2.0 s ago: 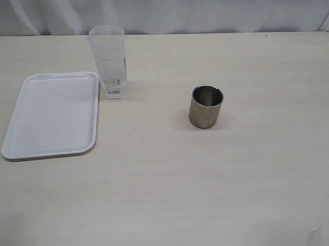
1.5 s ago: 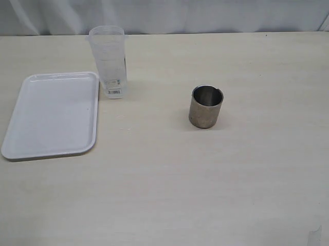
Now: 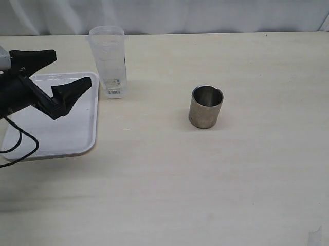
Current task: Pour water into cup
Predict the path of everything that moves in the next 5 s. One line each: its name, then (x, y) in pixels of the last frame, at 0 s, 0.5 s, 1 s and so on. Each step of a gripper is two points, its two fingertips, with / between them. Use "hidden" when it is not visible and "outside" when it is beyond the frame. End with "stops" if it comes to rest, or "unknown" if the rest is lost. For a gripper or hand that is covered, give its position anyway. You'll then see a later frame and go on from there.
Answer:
robot's left gripper: (54, 54)/(89, 80) (83, 54)/(110, 79) (100, 48)/(126, 72) (109, 44)/(135, 67) (113, 46)/(133, 61) (114, 48)/(133, 62) stops
robot's right gripper: outside outside outside outside outside outside (236, 111)/(279, 83) (206, 111)/(235, 90) (194, 116)/(218, 94) (184, 118)/(206, 95) (183, 114)/(206, 90)

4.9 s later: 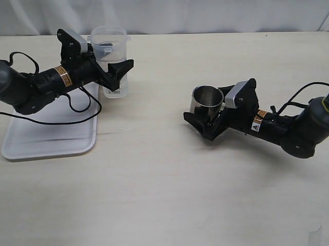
clear plastic tumbler: (111, 61) (111, 61) (111, 61) (111, 61) (111, 61) (113, 63) (119, 63) (145, 59) (167, 64) (173, 66) (172, 66)
stainless steel cup: (206, 107) (206, 107) (206, 107) (206, 107) (206, 107) (205, 106) (203, 105) (201, 103) (199, 104) (197, 105) (196, 105)
robot's left gripper: (114, 48)/(134, 63) (114, 48)/(134, 63) (114, 48)/(134, 63) (114, 48)/(134, 63) (114, 48)/(134, 63) (114, 48)/(134, 63) (118, 47)/(137, 61) (154, 41)/(172, 61) (179, 48)/(191, 76) (179, 50)/(185, 81) (181, 49)/(182, 81)
robot's right gripper: (183, 114)/(206, 90) (183, 114)/(206, 90) (182, 113)/(203, 88) (182, 113)/(203, 88) (182, 112)/(203, 88) (184, 110)/(199, 92) (183, 111)/(198, 92) (181, 109)/(194, 90) (178, 113)/(190, 91) (176, 114)/(186, 92) (176, 116)/(185, 94)

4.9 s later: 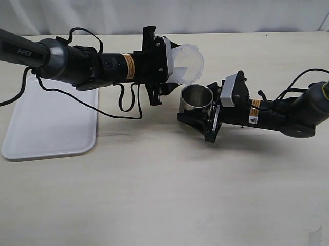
clear plastic tumbler: (172, 66) (171, 65) (171, 64) (170, 63) (170, 62) (170, 61) (171, 57) (173, 52) (174, 50) (174, 50) (159, 32)
stainless steel cup: (196, 105) (195, 105) (194, 105) (193, 105) (190, 106) (188, 107) stops
robot's left gripper: (180, 49)/(183, 81) (181, 46)/(180, 78) (181, 43)/(180, 75) (181, 43)/(180, 75) (182, 43)/(178, 75) (184, 44)/(176, 74) (187, 43)/(176, 71) (193, 40)/(179, 65) (195, 42)/(178, 63) (195, 42)/(179, 62) (178, 21)/(176, 53)
robot's right gripper: (176, 116)/(186, 93) (176, 116)/(185, 94) (176, 113)/(185, 91) (172, 116)/(181, 93) (169, 116)/(177, 93) stops

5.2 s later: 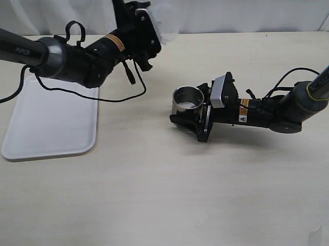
clear plastic tumbler: (152, 23) (69, 14) (21, 18) (22, 28) (22, 28) (22, 30) (23, 32) stops
stainless steel cup: (188, 107) (188, 107) (188, 107) (188, 107) (188, 107) (188, 107) (188, 107) (188, 107) (188, 107) (188, 100) (148, 87)
robot's left gripper: (148, 6)/(160, 37) outside/(94, 2) (12, 3)/(41, 4) (11, 22)/(39, 21) (11, 21)/(38, 21) (11, 24)/(40, 24) (7, 30)/(44, 29) (2, 33)/(41, 34) outside/(22, 24) outside/(11, 49) outside/(11, 46)
robot's right gripper: (169, 117)/(177, 94) (169, 117)/(177, 94) (169, 117)/(177, 94) (169, 117)/(177, 94) (169, 117)/(177, 94) (169, 117)/(177, 94) (169, 117)/(177, 94) (169, 117)/(177, 94) (169, 117)/(177, 94) (169, 110)/(177, 88) (129, 99)/(137, 76)

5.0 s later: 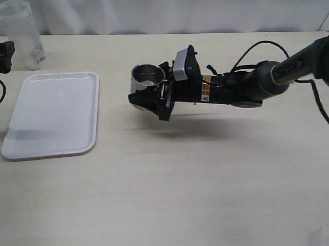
stainless steel cup: (148, 87) (99, 89) (65, 96) (65, 107) stops
robot's left gripper: outside/(11, 46) outside/(11, 44) outside/(11, 43) outside/(10, 41) outside/(11, 41) outside/(11, 41) outside/(11, 42) outside/(11, 42) outside/(11, 42) outside/(11, 43) outside/(2, 34)
robot's right gripper: (129, 99)/(137, 76) (76, 108)/(85, 82) (47, 108)/(58, 84) (48, 119)/(59, 96) (48, 120)/(59, 97) (44, 120)/(59, 91) (34, 94)/(51, 64) (27, 56)/(52, 30) (27, 53)/(55, 31) (44, 49)/(52, 41) (82, 9)/(83, 8)

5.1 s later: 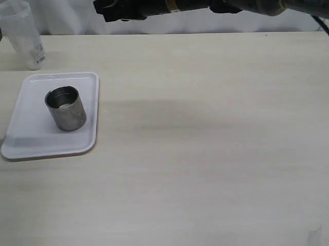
robot's right gripper: (94, 10)/(95, 9) outside outside outside outside outside stops

